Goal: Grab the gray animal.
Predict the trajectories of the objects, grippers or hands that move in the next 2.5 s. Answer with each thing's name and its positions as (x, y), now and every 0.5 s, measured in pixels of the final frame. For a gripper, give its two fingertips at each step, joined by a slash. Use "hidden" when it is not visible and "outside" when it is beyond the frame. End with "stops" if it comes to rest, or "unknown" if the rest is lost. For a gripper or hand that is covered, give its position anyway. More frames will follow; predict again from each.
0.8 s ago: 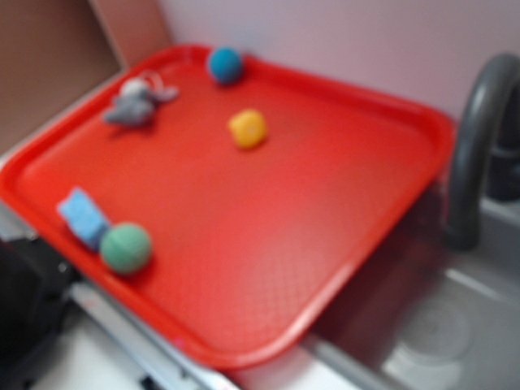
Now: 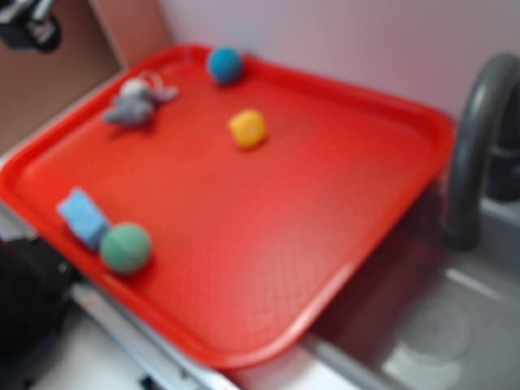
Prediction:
black robot gripper: (0, 47)/(23, 45) (26, 76)/(77, 72) (66, 95)/(118, 90) (98, 105)/(144, 99) (108, 119)/(152, 115) (118, 117)/(147, 116)

